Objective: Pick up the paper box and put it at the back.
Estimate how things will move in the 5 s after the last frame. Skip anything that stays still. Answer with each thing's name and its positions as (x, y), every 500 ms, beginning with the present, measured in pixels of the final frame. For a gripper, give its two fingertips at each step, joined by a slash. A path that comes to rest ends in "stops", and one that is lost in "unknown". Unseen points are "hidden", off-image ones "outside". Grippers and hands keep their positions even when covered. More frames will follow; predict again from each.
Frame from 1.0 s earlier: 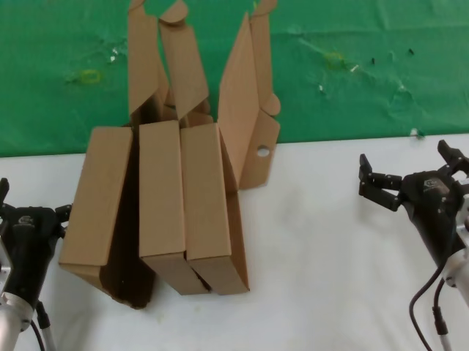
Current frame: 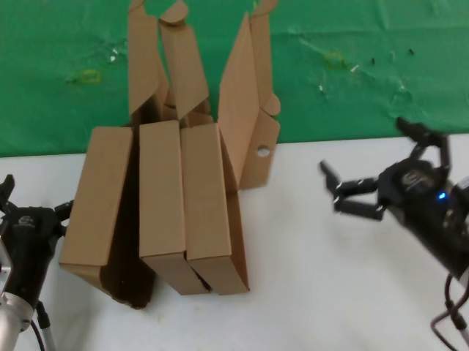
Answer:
brown cardboard box: (228, 168) (228, 168) (228, 168) (228, 168) (228, 168) (237, 163) (288, 138) (361, 83) (389, 42) (353, 38) (324, 51)
robot's left gripper: (13, 182)/(90, 180) (26, 177)/(81, 176) (42, 173)/(69, 173) (52, 172)/(60, 172) stops
robot's right gripper: (326, 168)/(398, 124) (257, 307)/(291, 219) (239, 320)/(262, 235) (225, 306)/(241, 245) (223, 291)/(231, 260) (228, 273)/(230, 263) (269, 245)/(271, 239) (357, 172)/(359, 166) (379, 120)/(381, 114) (340, 118)/(341, 113) (317, 130)/(317, 125)

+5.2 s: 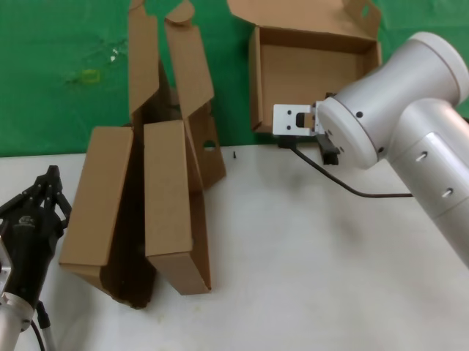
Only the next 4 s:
brown cardboard box: (313, 56) (295, 73) stops
robot's left gripper: (53, 172)/(58, 172) (53, 172)/(58, 172) (53, 172)/(58, 172) (53, 172)/(58, 172) (52, 172)/(59, 172) (43, 173)/(68, 172) (28, 177)/(80, 176) (14, 182)/(90, 180) (10, 184)/(93, 182)
robot's right gripper: (315, 129)/(315, 124) (308, 131)/(309, 124) (299, 132)/(300, 114) (269, 53)/outside (242, 53)/outside (228, 82)/(287, 13) (243, 96)/(309, 38) (285, 110)/(358, 70) (343, 141)/(419, 120)

